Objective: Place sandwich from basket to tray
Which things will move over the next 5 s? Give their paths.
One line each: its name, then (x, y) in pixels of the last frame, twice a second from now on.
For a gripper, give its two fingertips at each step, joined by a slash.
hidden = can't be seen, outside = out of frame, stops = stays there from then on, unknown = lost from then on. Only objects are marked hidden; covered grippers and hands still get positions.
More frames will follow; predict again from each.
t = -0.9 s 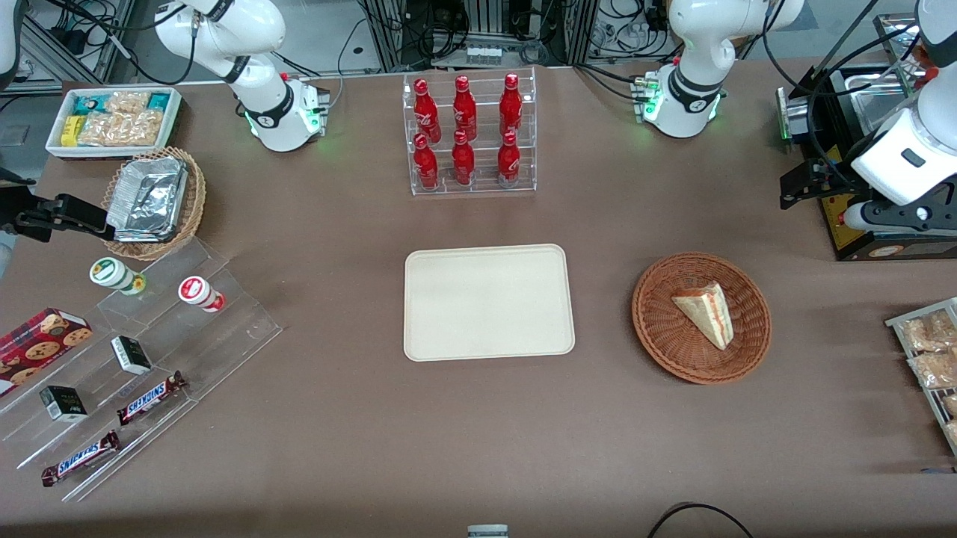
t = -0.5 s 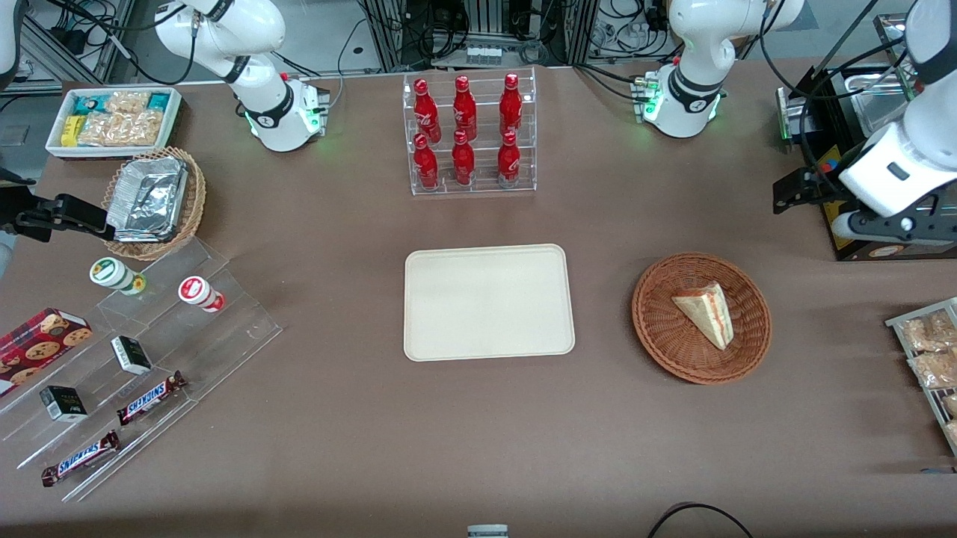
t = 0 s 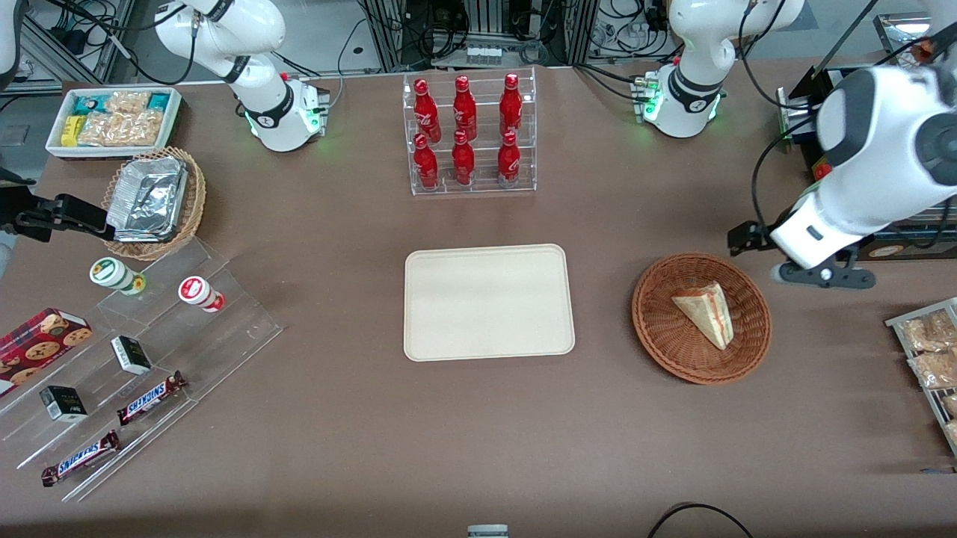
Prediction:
triangular sandwich: (707, 314) (707, 314) (707, 314) (707, 314) (707, 314) (707, 314) (710, 317) (718, 327) (671, 323) (588, 316) (521, 312)
gripper: (735, 251)/(787, 255) (706, 284)/(752, 287) (697, 301)/(735, 287) (693, 307)/(725, 284) (691, 306)/(722, 283) (691, 305)/(721, 282) (695, 304)/(717, 287) (711, 313)/(720, 306) (670, 311)/(676, 308) (583, 295)/(589, 293) (512, 291)/(519, 289)

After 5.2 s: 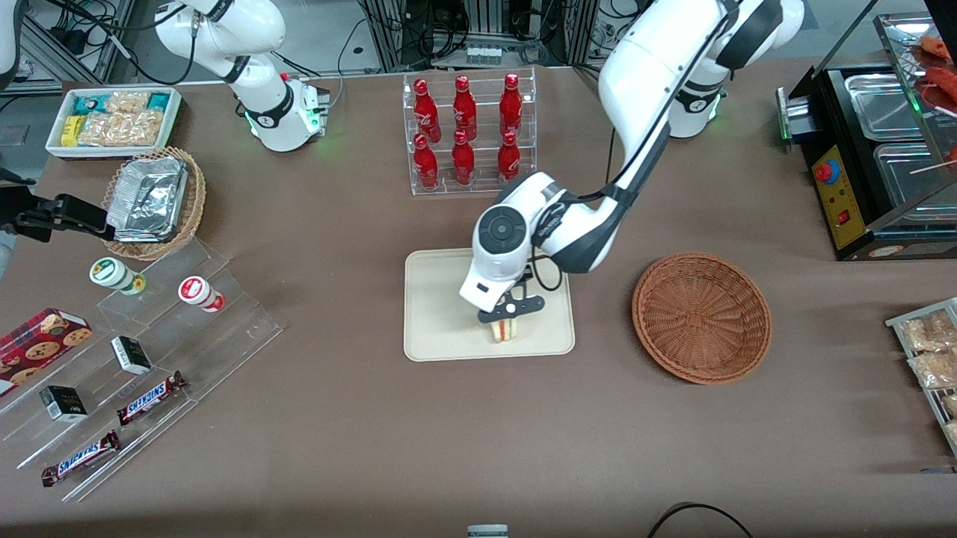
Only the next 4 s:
gripper: (497, 291)/(504, 289) (485, 291)/(491, 290) (483, 292)/(498, 287) (472, 296)/(512, 283) (503, 298)/(550, 287) (588, 296)/(639, 291) (687, 281)/(742, 283) (745, 249)/(803, 258) (779, 227)/(840, 236)

